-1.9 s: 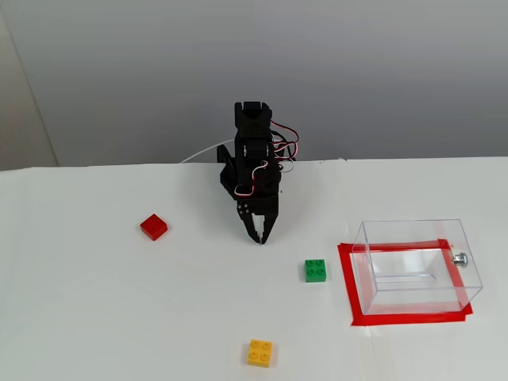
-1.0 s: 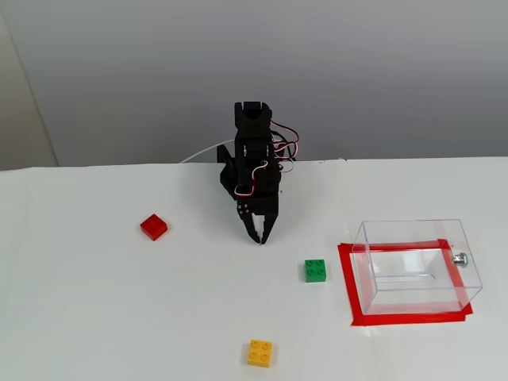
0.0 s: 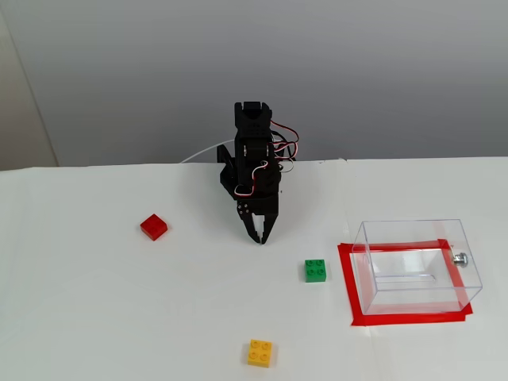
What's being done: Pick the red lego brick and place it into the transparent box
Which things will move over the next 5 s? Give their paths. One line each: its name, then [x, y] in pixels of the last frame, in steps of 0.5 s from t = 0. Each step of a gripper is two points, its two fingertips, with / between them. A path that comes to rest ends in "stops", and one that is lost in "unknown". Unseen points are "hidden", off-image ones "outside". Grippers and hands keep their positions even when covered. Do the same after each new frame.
gripper: [251, 252]/[251, 252] [251, 252]/[251, 252] [251, 251]/[251, 251] [244, 248]/[244, 248] [221, 241]/[221, 241] [197, 225]/[197, 225] [184, 213]/[184, 213] [167, 208]/[167, 208] [155, 212]/[155, 212] [157, 217]/[157, 217] [158, 219]/[169, 232]

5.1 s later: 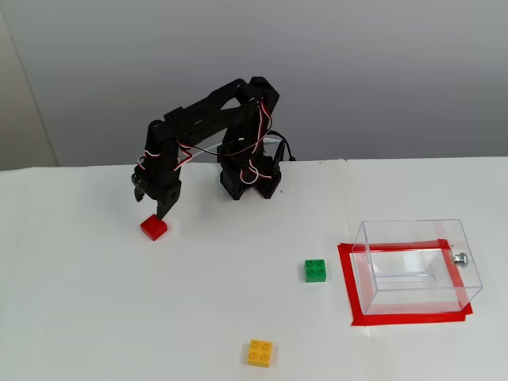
red lego brick: [154, 227] [154, 227] [154, 227] [154, 227] [154, 225] [153, 221] [159, 223] [171, 228] [210, 236] [299, 227] [358, 215]
gripper: [158, 219]/[172, 235] [161, 227]/[181, 248] [167, 229]/[189, 253] [163, 237]/[184, 260] [166, 237]/[181, 254] [163, 234]/[172, 244] [155, 227]/[167, 237] [153, 233]/[166, 244] [201, 259]/[220, 266] [301, 251]/[322, 247] [363, 223]/[377, 213]

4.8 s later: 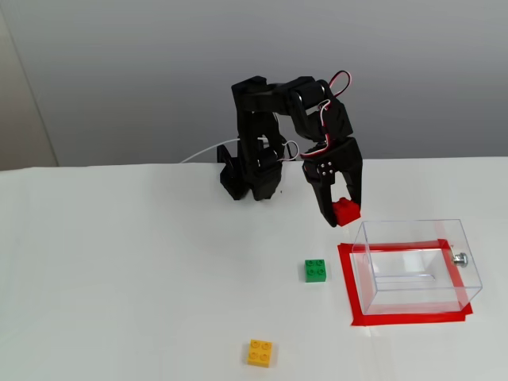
red lego brick: [346, 212] [375, 219] [401, 226] [416, 231] [428, 236] [416, 246] [408, 252] stops
gripper: [343, 236]/[360, 227] [373, 228]/[385, 217] [400, 238]/[410, 226] [416, 250]/[424, 238] [425, 247]/[433, 234] [425, 246]/[439, 222] [425, 247]/[438, 224] [414, 238]/[414, 238] [366, 213]/[366, 213] [300, 201]/[300, 201] [261, 188]/[261, 188]

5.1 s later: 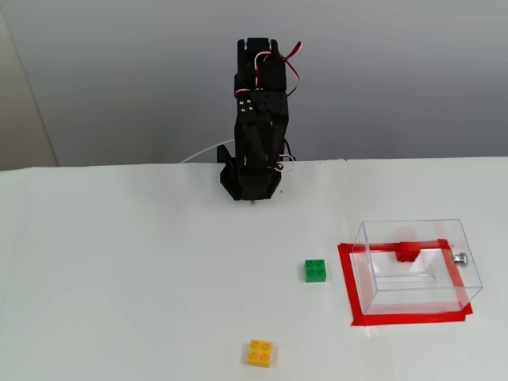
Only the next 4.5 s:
gripper: [258, 189]/[258, 189] [256, 198]/[256, 198] [257, 223]/[257, 223] [257, 259]/[257, 259] [257, 279]/[257, 279] [255, 272]/[255, 272] [253, 257]/[253, 257] [252, 252]/[252, 252] stops

